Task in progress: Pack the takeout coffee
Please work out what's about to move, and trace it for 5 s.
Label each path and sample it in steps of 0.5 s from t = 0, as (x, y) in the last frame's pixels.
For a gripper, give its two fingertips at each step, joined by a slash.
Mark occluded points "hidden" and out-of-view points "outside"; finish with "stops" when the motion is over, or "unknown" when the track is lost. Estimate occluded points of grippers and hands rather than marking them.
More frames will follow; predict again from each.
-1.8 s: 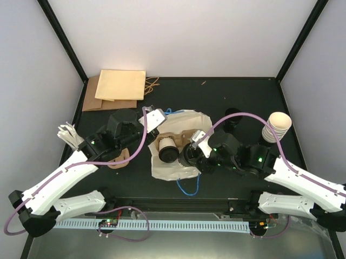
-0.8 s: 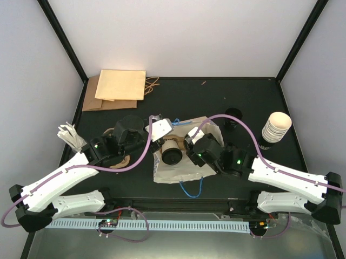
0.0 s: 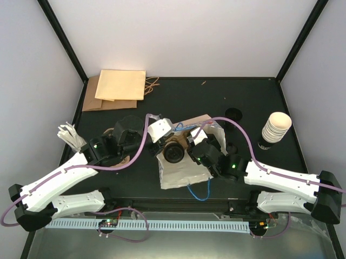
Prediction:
checkered paper bag with blue handles: (190, 152) (190, 151) (189, 150) (186, 145) (178, 135) (175, 131) stops
white coffee cup with black lid: (174, 152) (175, 153) (176, 155) (174, 153) (169, 146) (165, 142) (164, 141) (164, 142) (165, 142) (165, 143) (166, 145)
brown pulp cup carrier: (182, 142) (182, 145) (182, 147) (181, 148) (178, 145) stops
robot's left gripper: (173, 133)/(173, 134) (174, 134)/(174, 134) (174, 134)/(174, 134) (170, 126)/(170, 126) (162, 116)/(162, 116) (152, 108)/(158, 111) (143, 102)/(154, 108) (140, 102)/(152, 107) (137, 103)/(149, 108) stops
robot's right gripper: (190, 144)/(204, 135) (188, 145)/(202, 136) (187, 148)/(200, 140) (184, 144)/(196, 136) (177, 137)/(189, 129) (174, 132)/(185, 124) (174, 130)/(186, 123) (174, 134)/(186, 126) (175, 131)/(187, 125) (174, 133)/(186, 126) (176, 136)/(189, 127)

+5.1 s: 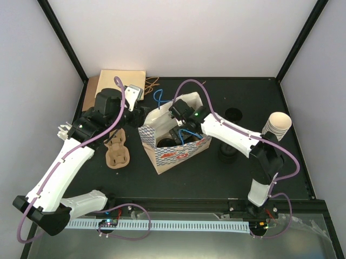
checkered paper bag with blue handles: (175, 133) (176, 134) (177, 135) (177, 135) (178, 134) (184, 127) (187, 124) stops
black coffee cup with black lid: (184, 140) (184, 137) (183, 134) (183, 134) (184, 133) (190, 126) (192, 124) stops
robot's left gripper: (136, 105)/(149, 110) (134, 105)/(147, 110) (127, 107)/(141, 111) (131, 110)/(145, 115) (128, 115)/(142, 120) (121, 117)/(136, 120) (106, 118)/(122, 117) (78, 133)/(90, 128) (66, 138)/(75, 131) (70, 135)/(77, 130) (74, 134)/(74, 134)
robot's right gripper: (176, 137)/(191, 127) (173, 130)/(190, 119) (171, 114)/(191, 102) (191, 104)/(208, 97) (199, 106)/(202, 105) (210, 93)/(211, 93) (213, 86)/(231, 83) (220, 108)/(238, 105) (217, 113)/(234, 109) stops

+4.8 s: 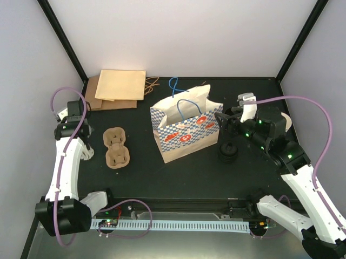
white paper-wrapped straws: hidden (80, 140) (81, 137) (97, 120) (112, 104) (128, 94) (146, 96) (158, 98) (151, 97) (146, 97) (156, 103)
robot's left gripper: (74, 133)/(74, 133) (72, 132)/(72, 132) (58, 125)/(58, 125) (51, 122)/(51, 122) (85, 101)/(85, 101) (107, 95)/(107, 95) (125, 95)/(125, 95) (139, 91)/(139, 91) (127, 96)/(127, 96) (131, 95)/(131, 95) (142, 97)/(142, 97)
robot's right gripper: (216, 114)/(232, 109) (215, 115)/(231, 109) (212, 115)/(228, 110) (212, 115)/(227, 110) (212, 115)/(228, 110) (219, 113)/(236, 109) (220, 113)/(237, 109) stops

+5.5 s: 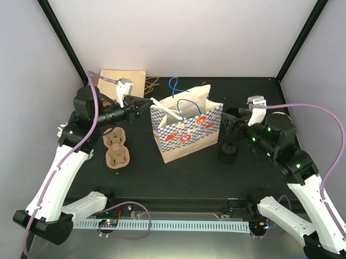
checkered paper bag with blue handles: (187, 124) (187, 124) (187, 124) (187, 124) (187, 124) (187, 124) (187, 124) (187, 124) (187, 124) (183, 123) (174, 119)
black coffee cup with black lid: (192, 124) (192, 124) (192, 124) (192, 124) (192, 124) (192, 124) (192, 124) (192, 124) (192, 124) (188, 122) (178, 117)
white paper-wrapped straws: (167, 110) (167, 117) (164, 124) (163, 125) (163, 125) (163, 125) (163, 125) (163, 125) (163, 125) (164, 126) (167, 127)
robot's left gripper: (152, 102)/(152, 102) (157, 104)/(157, 104) (145, 100)/(159, 109) (113, 109)/(135, 113) (120, 135)/(139, 137) (130, 144)/(146, 144) (136, 148)/(151, 147) (139, 152)/(153, 151) stops
robot's right gripper: (222, 114)/(239, 110) (222, 116)/(238, 112) (220, 118)/(237, 114) (218, 129)/(233, 126) (213, 138)/(227, 136) (211, 138)/(224, 138) (212, 137)/(226, 137) (217, 138)/(217, 138) (214, 137)/(214, 137) (210, 135)/(210, 135) (194, 126)/(194, 126)

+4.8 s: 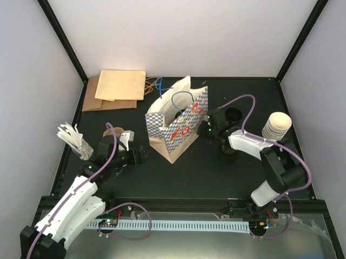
checkered paper bag with blue handles: (177, 120) (168, 117) stops
black coffee cup with black lid: (182, 118) (170, 115) stops
white paper-wrapped straws: (165, 128) (171, 125) stops
robot's left gripper: (137, 150)/(152, 150) (137, 150)/(152, 150) (134, 148)/(149, 148) (119, 134)/(138, 134) (106, 126)/(127, 125) (101, 128)/(122, 126) (97, 125)/(117, 122) (102, 120)/(122, 119) (104, 120)/(123, 119) stops
robot's right gripper: (200, 129)/(200, 129) (187, 122)/(187, 122) (200, 114)/(201, 114) (213, 121)/(233, 118) (229, 122)/(249, 119) (232, 123)/(251, 121) (235, 118)/(253, 116) stops

